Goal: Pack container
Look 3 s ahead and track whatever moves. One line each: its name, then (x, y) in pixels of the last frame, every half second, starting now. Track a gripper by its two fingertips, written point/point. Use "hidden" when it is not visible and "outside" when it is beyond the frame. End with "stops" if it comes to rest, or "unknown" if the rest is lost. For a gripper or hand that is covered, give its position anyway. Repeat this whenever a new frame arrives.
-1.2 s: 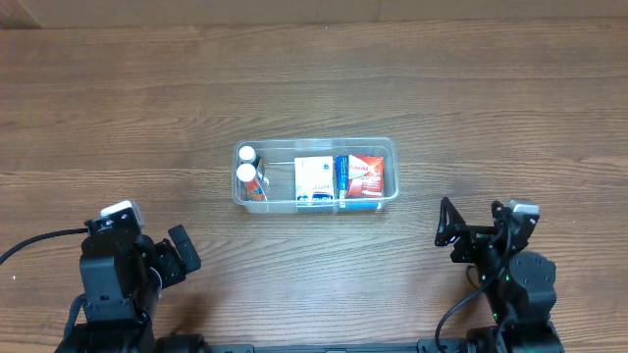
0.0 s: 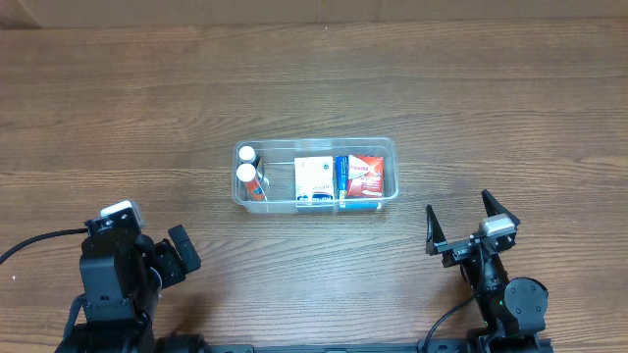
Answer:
robot's left gripper: (126, 252)/(181, 230) (125, 252)/(180, 230) (146, 234)/(197, 221) (171, 204)/(225, 211) (165, 206)/(219, 210) stops

